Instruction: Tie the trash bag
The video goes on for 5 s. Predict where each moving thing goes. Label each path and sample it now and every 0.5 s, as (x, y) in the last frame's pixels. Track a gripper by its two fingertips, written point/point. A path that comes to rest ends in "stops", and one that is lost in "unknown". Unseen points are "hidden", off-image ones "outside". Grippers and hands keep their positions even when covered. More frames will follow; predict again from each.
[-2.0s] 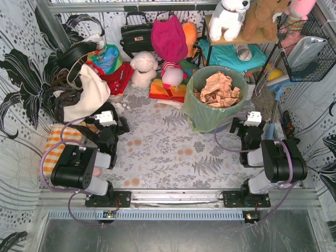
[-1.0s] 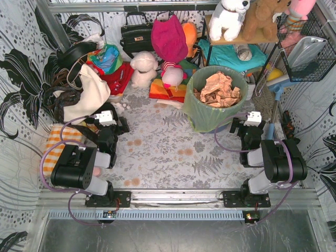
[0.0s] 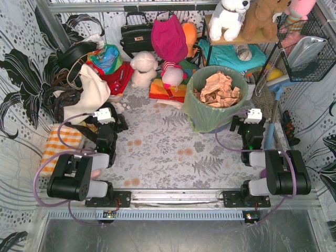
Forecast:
green trash bag: (215, 99) (215, 99) (215, 99) (215, 99) (215, 99) (215, 99) (215, 99) (213, 99) (211, 99) (198, 99) (178, 120)
blue trash bin: (217, 100) (217, 100) (217, 100) (217, 100) (217, 100) (217, 100) (217, 100) (215, 100) (212, 100) (198, 100) (178, 120)
crumpled brown paper: (218, 91) (218, 91) (218, 91) (218, 91) (218, 91) (218, 91) (218, 91) (217, 91) (214, 93) (197, 98) (178, 118)
robot's left gripper: (106, 117)/(123, 114) (112, 103)/(129, 98) (128, 93)/(146, 89) (152, 87)/(171, 83) (173, 88)/(193, 84) (184, 89)/(196, 86) (186, 90)/(195, 88) (188, 91)/(192, 90) (188, 92)/(191, 91) (165, 93)/(167, 93) (139, 113)/(142, 113)
robot's right gripper: (235, 118)/(252, 119) (240, 119)/(259, 122) (253, 104)/(273, 110) (253, 88)/(273, 95) (244, 81)/(263, 87) (241, 81)/(251, 84) (242, 82)/(246, 83) (242, 85)/(243, 85) (242, 89)/(242, 89) (221, 97)/(221, 97) (195, 121)/(196, 121)

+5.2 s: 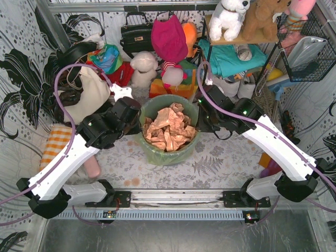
green trash bag: (169, 130) (175, 134) (176, 134) stops
blue trash bin: (169, 130) (175, 135) (176, 135) stops
crumpled brown paper: (169, 128) (174, 131) (175, 131) (176, 131) stops
robot's left gripper: (140, 125)/(142, 125) (144, 127)/(149, 127) (128, 120)/(139, 116) (125, 148)/(135, 143) (139, 159)/(148, 153) (146, 160)/(155, 154) (149, 158)/(153, 156) (152, 157)/(155, 154) (154, 160)/(157, 157) (156, 160)/(157, 159) (155, 160)/(155, 160)
robot's right gripper: (196, 128)/(197, 129) (195, 132)/(203, 132) (204, 114)/(217, 116) (214, 118)/(226, 121) (213, 123)/(224, 126) (211, 124)/(222, 126) stops

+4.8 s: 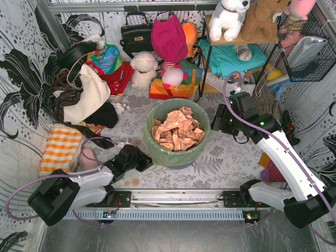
robot's left gripper: (156, 161)/(156, 161) (150, 154)/(150, 154) (147, 158)/(147, 158) (143, 161)/(143, 161) (144, 160)/(144, 160) (144, 157)/(144, 157) (141, 158)/(146, 153) (145, 159)/(152, 155) (149, 160)/(152, 159) (148, 159)/(148, 159) (148, 152)/(148, 152)
robot's right gripper: (211, 126)/(221, 129) (212, 131)/(221, 133) (211, 142)/(218, 145) (214, 136)/(220, 139) (195, 119)/(202, 117) (148, 140)/(153, 132) (148, 139)/(153, 131) (149, 138)/(154, 130) (154, 136)/(160, 128) (196, 102)/(206, 100) (217, 124)/(224, 127)

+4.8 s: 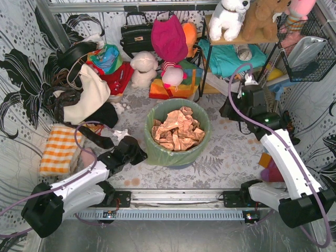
robot's left gripper: (147, 156)/(147, 156) (150, 146)/(150, 146) (148, 136)/(148, 136) (147, 130)/(147, 130) stops
robot's right gripper: (220, 109)/(229, 111) (208, 136)/(214, 137) (198, 145)/(203, 146) (198, 150)/(204, 151) (196, 146)/(201, 149) (196, 149)/(198, 151) (200, 148)/(200, 148) (217, 143)/(217, 143) (206, 144)/(211, 147) (196, 145)/(201, 148) (198, 145)/(200, 147)

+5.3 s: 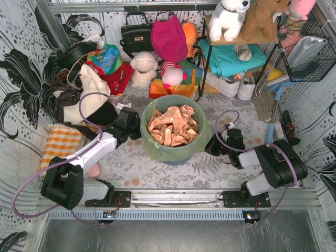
green trash bag: (175, 128) (174, 128) (173, 128) (172, 128) (173, 127) (174, 123) (176, 125) (176, 131) (179, 124) stops
blue trash bin: (173, 130) (173, 130) (173, 130) (173, 131) (173, 131) (174, 129) (176, 130) (176, 135) (180, 131) (176, 126) (177, 128)
robot's left gripper: (147, 132)/(147, 132) (144, 132)/(144, 132) (135, 127)/(135, 127) (133, 126)/(133, 126) (139, 119)/(139, 119) (147, 110)/(147, 110) (142, 127)/(142, 127) (142, 131)/(142, 131) (152, 116)/(152, 116) (149, 115)/(149, 115) (138, 127)/(138, 127)
robot's right gripper: (198, 145)/(199, 146) (202, 140)/(202, 140) (208, 131)/(208, 131) (209, 120)/(209, 120) (204, 114)/(204, 114) (200, 108)/(200, 108) (212, 119)/(212, 119) (212, 121)/(212, 121) (204, 102)/(204, 102) (207, 109)/(207, 109) (217, 123)/(217, 123)

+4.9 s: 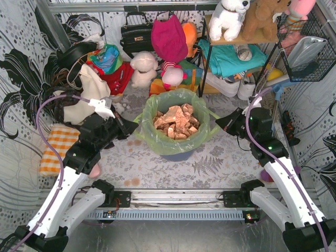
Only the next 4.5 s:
green trash bag: (177, 122) (178, 128) (180, 132) (181, 134) (184, 138) (178, 125) (171, 123) (173, 122) (173, 120) (174, 120)
blue trash bin: (176, 127) (178, 132) (179, 136) (180, 138) (183, 143) (176, 130) (171, 130) stops
crumpled brown paper: (176, 122) (178, 127) (179, 131) (180, 134) (182, 140) (177, 127) (170, 126) (169, 128) (169, 126) (171, 124)
robot's left gripper: (138, 124)/(138, 124) (138, 139)/(138, 139) (140, 146)/(140, 146) (149, 144)/(149, 144) (157, 132)/(157, 132) (164, 113)/(164, 113) (168, 106)/(168, 106) (174, 93)/(174, 93) (167, 87)/(167, 87) (162, 94)/(162, 94)
robot's right gripper: (216, 120)/(216, 120) (216, 136)/(216, 136) (219, 143)/(219, 143) (214, 132)/(214, 132) (205, 119)/(205, 119) (198, 107)/(198, 107) (182, 109)/(182, 109) (181, 107)/(181, 107) (184, 105)/(184, 105) (193, 109)/(193, 109)

